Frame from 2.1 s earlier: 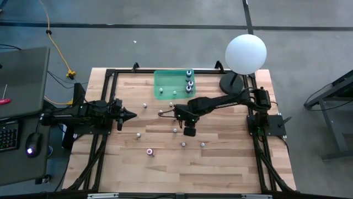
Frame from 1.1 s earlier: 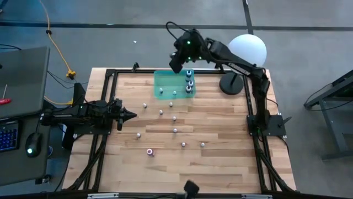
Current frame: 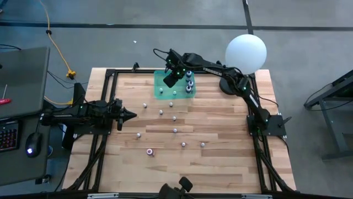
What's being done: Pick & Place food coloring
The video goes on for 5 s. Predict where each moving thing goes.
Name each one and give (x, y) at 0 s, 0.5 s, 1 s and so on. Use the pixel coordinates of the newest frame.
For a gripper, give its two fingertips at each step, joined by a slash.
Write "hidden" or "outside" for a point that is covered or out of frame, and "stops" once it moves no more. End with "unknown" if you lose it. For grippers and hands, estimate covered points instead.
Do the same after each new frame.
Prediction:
robot's right gripper: (172, 80)/(173, 79) (178, 83)/(180, 82) (180, 84)/(182, 82) (181, 84)/(183, 83) (178, 86)/(180, 85) (177, 90)/(179, 89) (177, 92)/(179, 90) (177, 92)/(179, 91) (176, 92)/(180, 89) (175, 84)/(180, 81) (171, 87)/(173, 81)

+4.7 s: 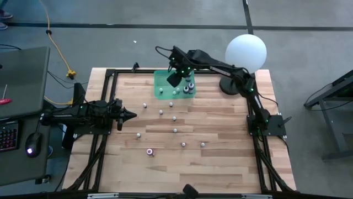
robot's right gripper: (174, 80)/(178, 77) (168, 99)/(169, 94) (162, 137)/(162, 130) (158, 148)/(158, 142) (154, 151)/(153, 144) (154, 155)/(153, 145) (151, 154)/(151, 144) (149, 156)/(148, 146) (146, 159)/(145, 149) (145, 157)/(145, 148) (145, 156)/(145, 150)

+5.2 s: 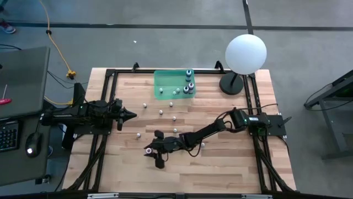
pink food coloring bottle: (149, 151) (156, 122) (163, 93) (176, 67) (183, 72) (185, 75) (186, 77) (186, 79) (186, 83) stops
robot's right gripper: (144, 155)/(144, 149) (142, 143)/(143, 138) (154, 100)/(157, 94) (171, 68)/(174, 64) (177, 75)/(180, 72) (182, 70)/(185, 68) (181, 73)/(185, 71) (182, 74)/(186, 73) (182, 77)/(186, 76) (180, 78)/(185, 75) (180, 71)/(185, 68)

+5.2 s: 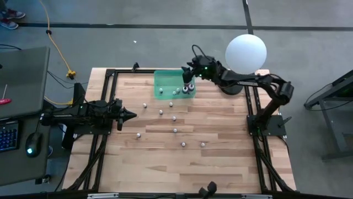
robot's right gripper: (182, 67)/(186, 64) (188, 70)/(190, 67) (205, 77)/(205, 77) (216, 116)/(216, 116) (200, 135)/(199, 133) (200, 145)/(199, 139) (203, 149)/(202, 141) (203, 149)/(203, 142) (202, 147)/(202, 142) (202, 147)/(202, 143) (201, 143)/(201, 141)

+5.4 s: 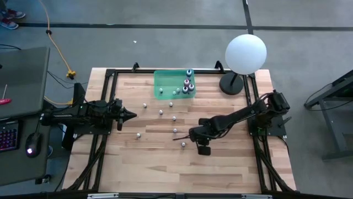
robot's right gripper: (199, 141)/(199, 140) (185, 123)/(185, 121) (177, 73)/(177, 72) (171, 64)/(172, 63) (170, 76)/(171, 75) (179, 78)/(180, 77) (181, 79)/(183, 78) (183, 82)/(184, 81) (180, 82)/(182, 80) (179, 82)/(182, 79) (175, 75)/(178, 72)

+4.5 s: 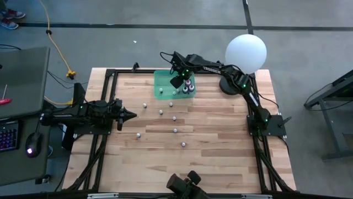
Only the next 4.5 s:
robot's right gripper: (179, 82)/(182, 79) (175, 75)/(178, 72) (174, 70)/(176, 66) (179, 76)/(179, 71) (188, 94)/(187, 89) (179, 107)/(178, 101) (177, 121)/(178, 114) (188, 132)/(189, 126) (195, 141)/(195, 135) (186, 150)/(186, 144)

